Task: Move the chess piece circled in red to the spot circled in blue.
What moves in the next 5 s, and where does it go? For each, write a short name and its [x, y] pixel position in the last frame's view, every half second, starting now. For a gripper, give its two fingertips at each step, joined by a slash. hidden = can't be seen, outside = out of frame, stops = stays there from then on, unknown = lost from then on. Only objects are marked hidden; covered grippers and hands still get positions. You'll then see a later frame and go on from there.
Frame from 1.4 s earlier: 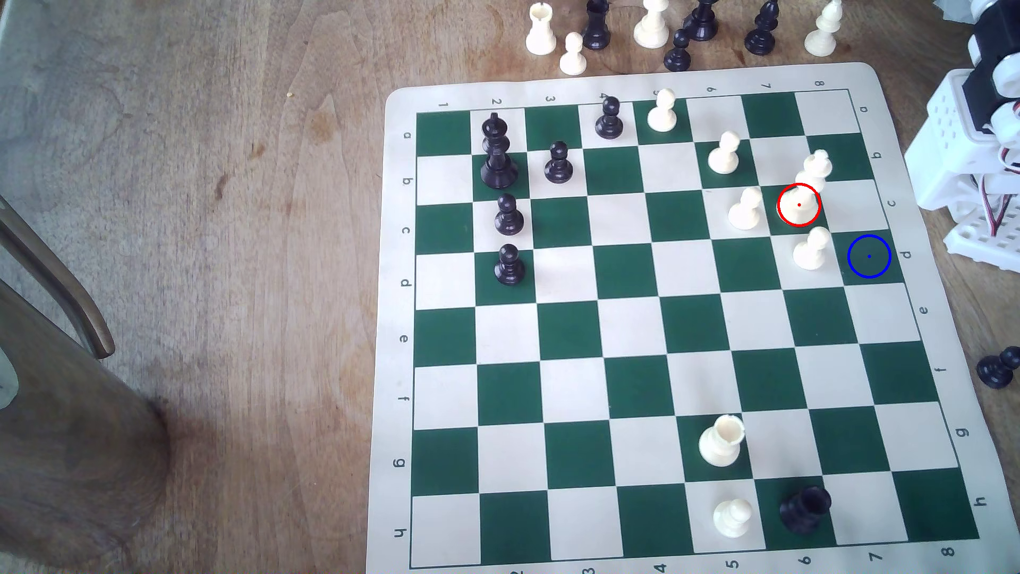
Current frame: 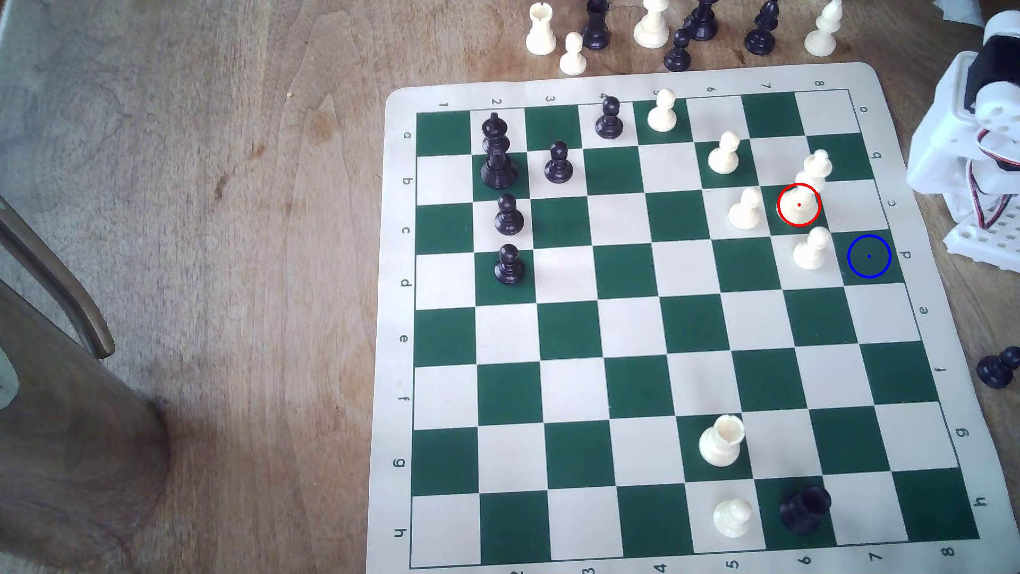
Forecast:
white chess king: [806, 188] [806, 188] [806, 188] [806, 188] [806, 188] [806, 188] [806, 188] [808, 183] [840, 198] [867, 212] [874, 228]
gripper: outside [847, 72]/[848, 55] [823, 160]/[824, 142] [819, 164]/[820, 138] [818, 165]/[820, 133] [813, 179]/[815, 154] [809, 183]/[811, 161] [813, 185]/[813, 176] [844, 142]/[843, 132] [883, 219]/[881, 208] [885, 236]/[882, 226]

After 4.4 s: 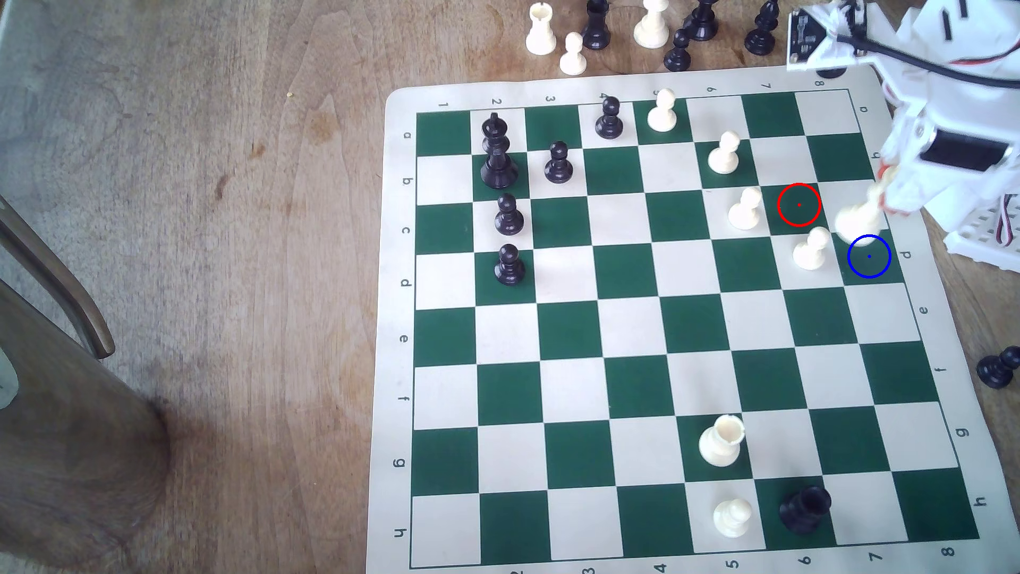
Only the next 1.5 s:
white chess king: [865, 209] [873, 224] [876, 234] [877, 239]
gripper: [889, 211]/[886, 201] [884, 236]/[881, 225] [885, 245]/[881, 235] [886, 248]/[882, 237]

